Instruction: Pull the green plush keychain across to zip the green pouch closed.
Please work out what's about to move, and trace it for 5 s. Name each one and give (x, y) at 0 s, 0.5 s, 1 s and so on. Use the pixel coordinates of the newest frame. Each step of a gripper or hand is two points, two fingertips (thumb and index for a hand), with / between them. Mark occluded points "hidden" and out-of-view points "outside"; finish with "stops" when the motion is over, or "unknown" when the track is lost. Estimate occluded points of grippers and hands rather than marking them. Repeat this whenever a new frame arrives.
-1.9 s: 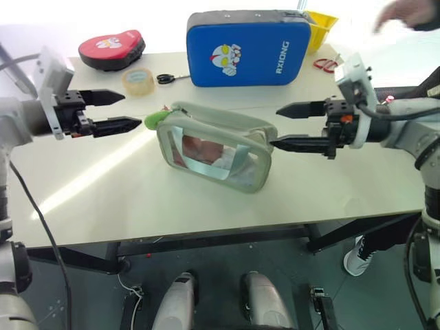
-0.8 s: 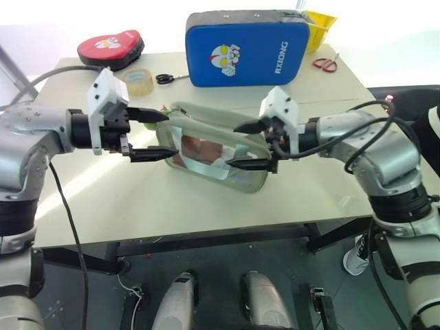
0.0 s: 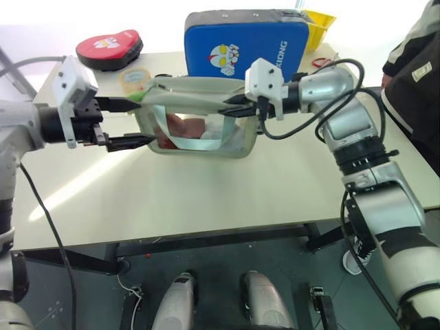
green zippered pouch: (197, 116) (203, 138) (198, 137) (203, 136) (203, 135) (202, 130) (201, 126) (202, 131) stops
green plush keychain: (138, 96) (143, 126) (137, 129) (143, 127) (142, 126) (141, 115) (140, 104) (140, 118) (137, 126) (138, 115) (159, 96)
left gripper: (142, 106)/(156, 138) (137, 110)/(153, 142) (106, 115)/(126, 140) (116, 121)/(135, 143) (125, 117)/(141, 139) (135, 115)/(143, 127) (144, 112)/(145, 116) (143, 123)/(147, 134) (138, 126)/(149, 147) (138, 118)/(139, 124) (158, 99)/(159, 105)
right gripper: (223, 102)/(217, 112) (226, 120)/(222, 130) (233, 88)/(234, 126) (246, 105)/(245, 135) (252, 122)/(248, 129) stops
human hand: (385, 84)/(382, 91) (386, 98)/(379, 105) (415, 109)/(412, 120) (408, 100)/(406, 107) (388, 88)/(386, 96) (398, 96)/(397, 106) (409, 104)/(408, 115) (397, 96)/(395, 105) (386, 91)/(383, 99) (395, 101)/(391, 111) (393, 98)/(390, 109)

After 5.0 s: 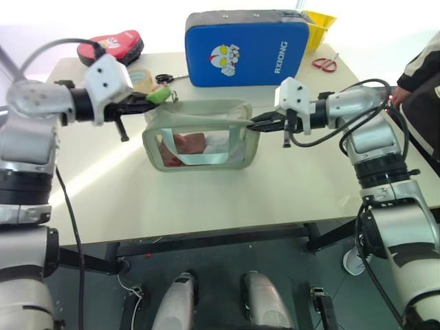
green plush keychain: (159, 96) (168, 100) (175, 104) (175, 103) (175, 102) (174, 102) (173, 102) (185, 94) (238, 80) (282, 114) (269, 135)
left gripper: (158, 99)/(159, 105) (148, 84)/(157, 108) (142, 87)/(155, 124) (145, 108)/(153, 130) (149, 129)/(150, 136) (149, 134)/(150, 138) (148, 135)/(149, 138) (149, 136)/(149, 139) stops
right gripper: (249, 120)/(246, 127) (248, 119)/(245, 126) (248, 118)/(244, 125) (246, 117)/(243, 129) (243, 115)/(242, 133) (203, 100)/(200, 127) (175, 92)/(170, 118) (184, 95)/(181, 102) (239, 77)/(237, 85) (284, 106)/(282, 115) (284, 112)/(274, 128)
human hand: (393, 98)/(390, 109) (392, 98)/(390, 109) (393, 98)/(390, 109) (390, 96)/(387, 107) (387, 95)/(384, 105) (388, 96)/(387, 106) (387, 96)/(388, 107) (379, 97)/(376, 104) (381, 98)/(379, 106) (387, 96)/(386, 106) (398, 97)/(398, 108)

